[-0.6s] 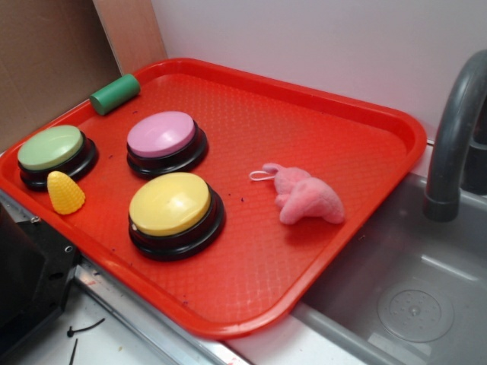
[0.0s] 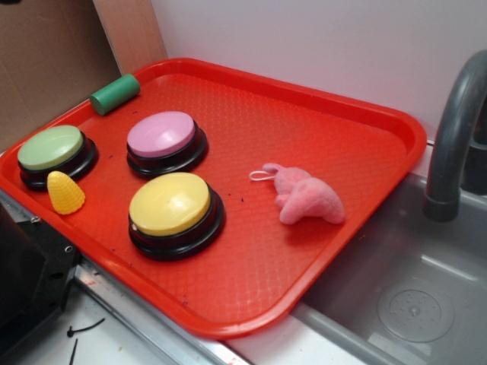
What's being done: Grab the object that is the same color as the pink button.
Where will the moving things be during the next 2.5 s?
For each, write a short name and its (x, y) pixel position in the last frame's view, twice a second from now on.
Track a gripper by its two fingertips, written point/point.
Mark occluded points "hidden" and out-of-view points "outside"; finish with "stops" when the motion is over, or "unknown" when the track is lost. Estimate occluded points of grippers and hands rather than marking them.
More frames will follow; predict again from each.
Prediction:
pink plush bunny: (304, 196) (304, 196) (304, 196) (307, 197) (317, 204) (290, 189)
robot's right gripper: outside outside/(101, 31) (237, 59)/(200, 101) (319, 148)/(276, 186) (335, 199)/(299, 230) (291, 171)/(275, 190)

